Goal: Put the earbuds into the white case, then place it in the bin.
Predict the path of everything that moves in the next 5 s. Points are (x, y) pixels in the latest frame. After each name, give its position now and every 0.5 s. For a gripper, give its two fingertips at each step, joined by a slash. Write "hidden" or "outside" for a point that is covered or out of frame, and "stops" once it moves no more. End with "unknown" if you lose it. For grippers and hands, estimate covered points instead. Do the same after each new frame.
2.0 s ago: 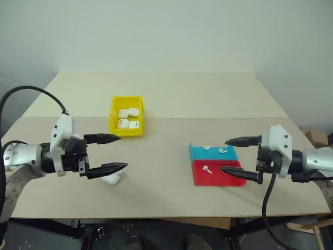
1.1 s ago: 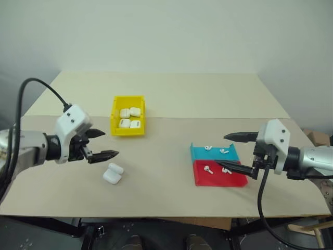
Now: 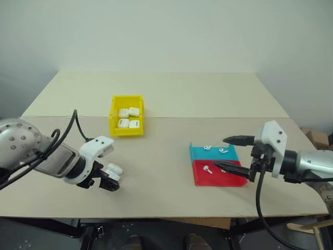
white earbud case: (112, 174) (114, 173) (117, 172) (117, 172) (117, 172) (112, 154) (134, 119) (144, 127) (146, 142) (146, 148) (146, 151)
left gripper: (103, 167)/(119, 187) (106, 167)/(120, 183) (108, 168)/(124, 183) (108, 168)/(124, 181) (109, 170)/(122, 180) (107, 152)/(121, 161) (129, 122)/(145, 130) (138, 124)/(153, 142) (141, 136)/(155, 160) (142, 141)/(154, 166) (142, 143)/(154, 168)
right gripper: (223, 140)/(213, 163) (225, 141)/(216, 164) (229, 141)/(221, 164) (229, 144)/(221, 166) (231, 144)/(222, 166) (228, 143)/(220, 166) (221, 137)/(212, 161) (222, 140)/(215, 165) (220, 159)/(216, 174) (224, 161)/(223, 174) (224, 163)/(224, 173)

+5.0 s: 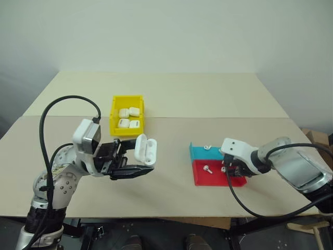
white earbud case: (146, 151) (145, 151) (144, 151) (148, 142) (164, 130) (163, 131) (163, 132) (162, 131) (159, 133) stops
white earbud: (226, 170) hidden hidden (211, 148) (204, 93) (173, 115) (167, 123) (167, 126) (164, 128) stops
left gripper: (142, 143)/(154, 168) (140, 143)/(153, 169) (140, 143)/(153, 168) (144, 136)/(157, 159) (160, 128)/(172, 147) (159, 128)/(171, 148) (159, 129)/(170, 149) (158, 129)/(170, 149) (155, 130)/(167, 150) stops
right gripper: (224, 163)/(224, 173) (223, 165)/(224, 173) (223, 167)/(224, 171) (211, 146)/(210, 150) (207, 86)/(201, 91) (173, 108)/(169, 116) (166, 116)/(163, 125) (178, 111)/(174, 126) (203, 125)/(202, 139) (216, 138)/(218, 149) (218, 142)/(218, 151)

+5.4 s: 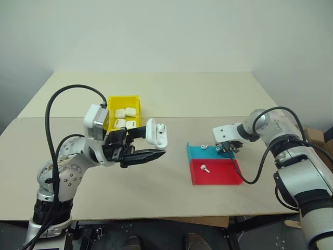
white earbud case: (157, 134) (157, 136) (164, 135) (166, 135) (167, 133) (169, 133) (169, 133) (169, 133) (169, 132) (170, 132) (176, 129)
white earbud: (161, 129) (162, 131) (169, 130) (171, 130) (172, 128) (173, 128) (173, 127) (173, 127) (173, 127) (174, 127) (180, 124)
white earbud: (220, 150) (220, 150) (213, 138) (213, 114) (192, 120) (178, 128) (174, 133) (174, 136) (174, 137) (175, 137) (181, 134)
left gripper: (152, 131)/(166, 152) (153, 133)/(167, 155) (160, 132)/(174, 153) (161, 132)/(175, 153) (163, 131)/(176, 152) (164, 131)/(178, 151) (165, 130)/(178, 151) (165, 130)/(178, 150) (165, 130)/(177, 150) (166, 130)/(179, 149) (173, 127)/(184, 145)
right gripper: (219, 144)/(218, 153) (218, 147)/(218, 152) (212, 135)/(211, 140) (214, 108)/(212, 114) (192, 112)/(191, 119) (178, 119)/(177, 127) (174, 125)/(172, 134) (171, 128)/(170, 140) (171, 129)/(173, 147) (183, 127)/(185, 143) (176, 108)/(176, 113)

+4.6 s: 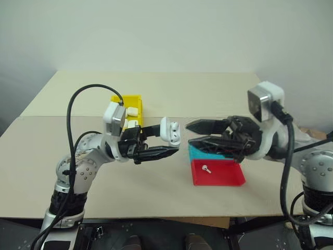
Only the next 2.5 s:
white earbud case: (170, 132) (178, 129) (180, 130) (178, 127) (163, 103) (133, 95)
white earbud: (174, 127) (181, 124) hidden hidden hidden hidden
white earbud: (175, 137) (182, 134) hidden hidden hidden hidden
left gripper: (166, 130)/(179, 149) (174, 127)/(186, 144) (176, 128)/(187, 145) (174, 123)/(184, 139) (157, 102)/(172, 113) (127, 97)/(140, 99)
right gripper: (185, 127)/(188, 141) (174, 103)/(173, 106) (175, 116)/(175, 118) (183, 123)/(183, 125) (199, 115)/(199, 116) (194, 113)/(194, 115)

